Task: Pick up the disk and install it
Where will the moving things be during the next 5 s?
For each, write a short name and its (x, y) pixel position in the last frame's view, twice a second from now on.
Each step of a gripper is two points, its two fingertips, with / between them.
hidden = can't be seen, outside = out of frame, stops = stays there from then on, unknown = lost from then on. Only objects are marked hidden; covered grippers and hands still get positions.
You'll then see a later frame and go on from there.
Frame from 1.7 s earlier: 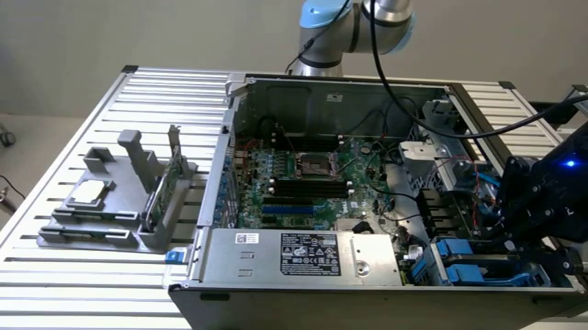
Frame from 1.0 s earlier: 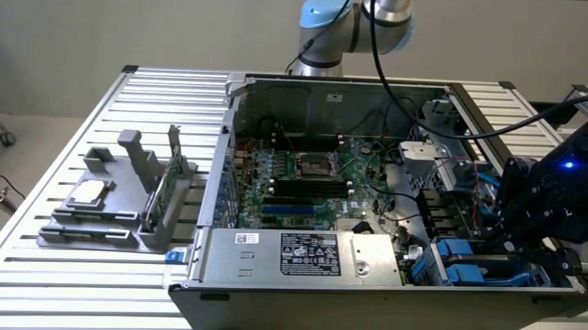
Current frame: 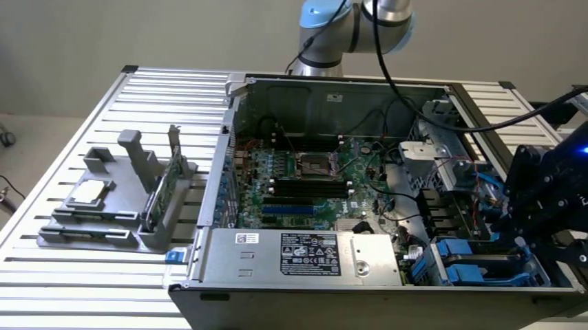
gripper: (503, 248)/(498, 235) (512, 242)/(507, 229) (500, 243)/(495, 229) (480, 242)/(476, 229) (474, 242)/(469, 229) (474, 242)/(469, 229) (474, 242)/(469, 229) (474, 242)/(469, 229) (474, 243)/(468, 229) (473, 242)/(468, 229) (474, 236)/(469, 224)

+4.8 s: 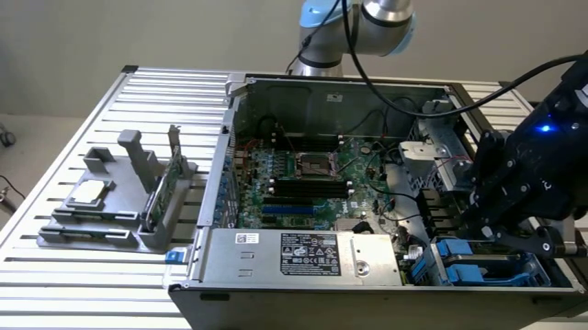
gripper: (473, 238)/(468, 225) (478, 234)/(473, 221) (484, 231)/(478, 218) (487, 229)/(481, 216) (488, 226)/(482, 213) stops

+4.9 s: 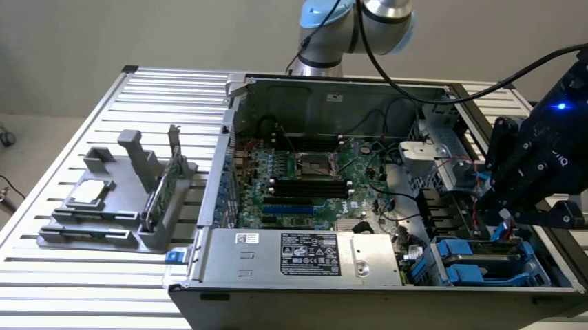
gripper: (490, 223)/(484, 211) (492, 223)/(486, 211) (494, 225)/(488, 213) (494, 227)/(487, 215) (492, 224)/(489, 219) (491, 225)/(488, 220) (493, 229)/(490, 224) (494, 237)/(491, 232) stops

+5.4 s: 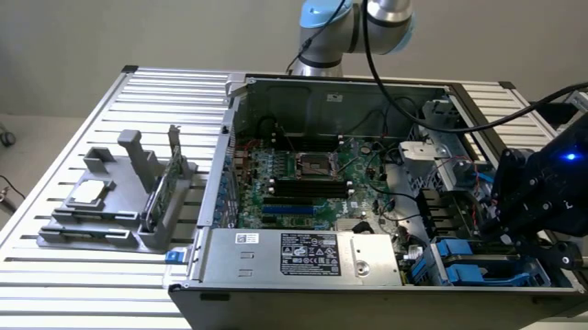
gripper: (491, 242)/(488, 237) (491, 243)/(488, 238) (490, 245)/(488, 239) (490, 246)/(488, 241) (490, 247)/(487, 242) (489, 248)/(487, 243) (488, 249)/(486, 244) (492, 251)/(487, 238) (486, 249)/(481, 236) (475, 248)/(470, 235) (468, 245)/(463, 232)

